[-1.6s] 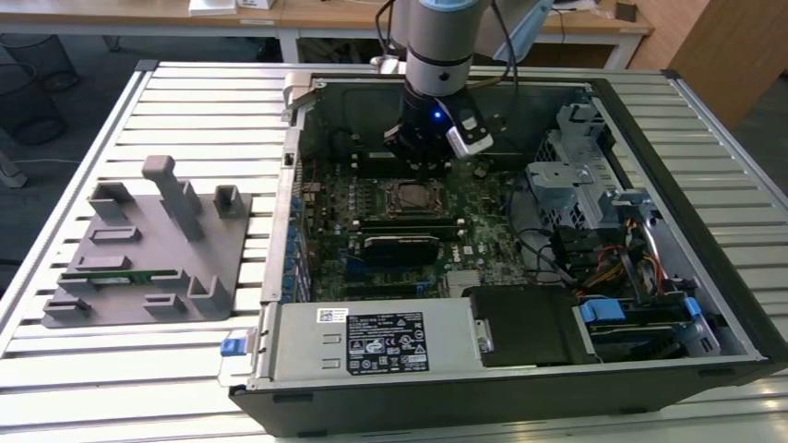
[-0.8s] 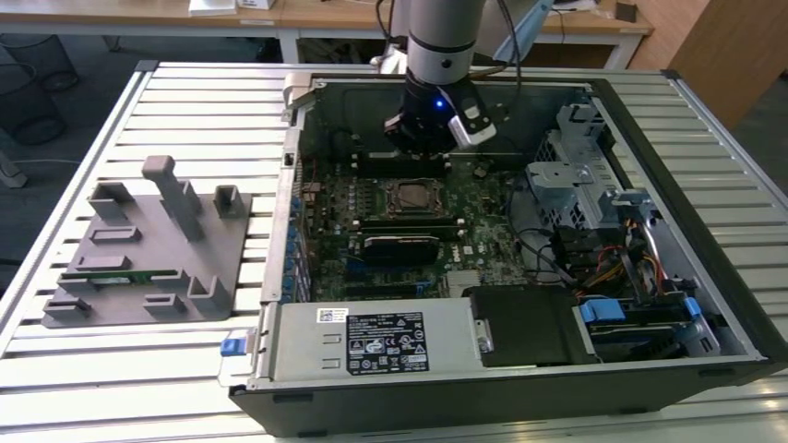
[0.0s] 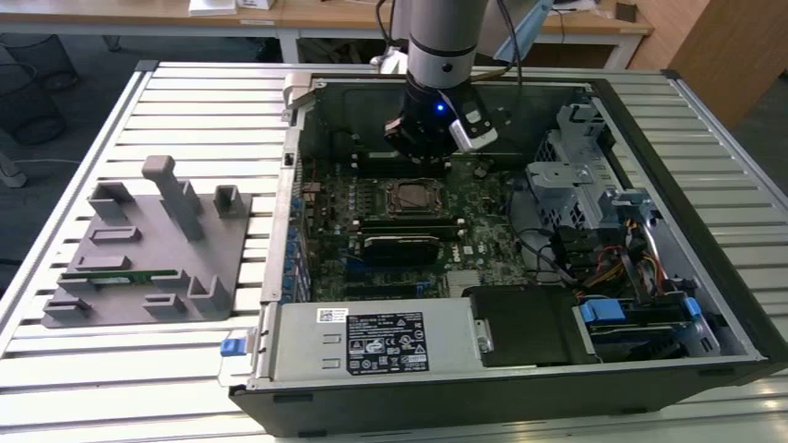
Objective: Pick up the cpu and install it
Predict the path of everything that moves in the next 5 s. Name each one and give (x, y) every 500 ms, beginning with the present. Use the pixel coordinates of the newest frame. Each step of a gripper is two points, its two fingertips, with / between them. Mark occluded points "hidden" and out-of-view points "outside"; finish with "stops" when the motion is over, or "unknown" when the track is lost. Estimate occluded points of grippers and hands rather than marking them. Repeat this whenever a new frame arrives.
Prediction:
gripper: (422, 177)/(422, 177) (422, 179)/(422, 179) (422, 180)/(422, 180) (423, 183)/(422, 183) (423, 186)/(423, 186) (424, 186)/(423, 186) (425, 177)/(425, 177) (424, 179)/(424, 179) (426, 189)/(426, 189) (428, 200)/(427, 200) (428, 206)/(428, 206)

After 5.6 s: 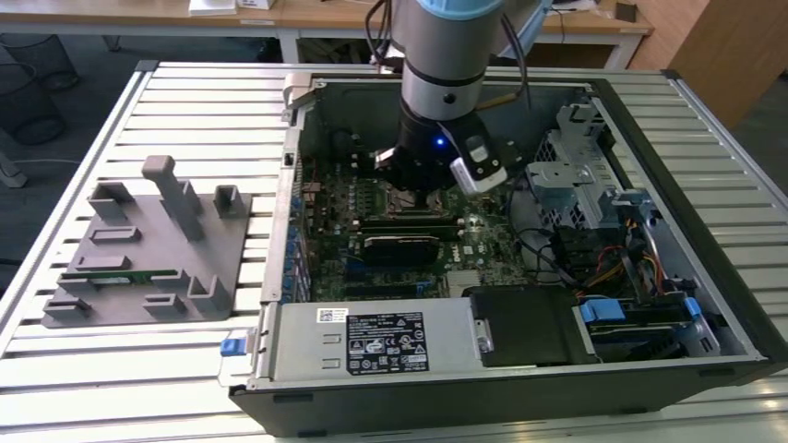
metal CPU socket lever: (432, 202) (428, 203) (426, 206) (423, 208) (421, 210) (420, 211) stops
gripper: (419, 210)/(419, 210) (414, 213)/(414, 213) (412, 217)/(412, 217) (411, 220)/(411, 220) (404, 221)/(404, 221) (403, 221)/(403, 221) (402, 223)/(402, 223) (400, 222)/(399, 222) (396, 222)/(396, 222) stops

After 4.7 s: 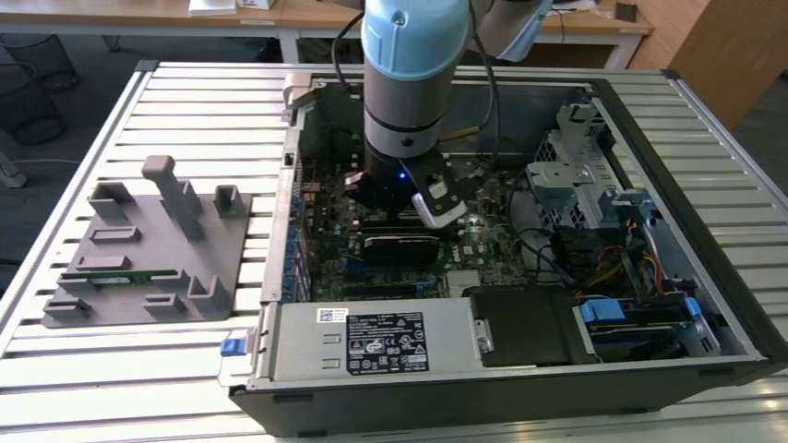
gripper: (392, 224)/(392, 224) (390, 225)/(390, 225) (388, 225)/(387, 225) (386, 224)/(386, 224) (386, 221)/(385, 221) (385, 221)/(384, 221) (383, 222)/(383, 222) (383, 222)/(382, 222) (382, 220)/(382, 220) (382, 217)/(382, 217) (383, 209)/(382, 209)

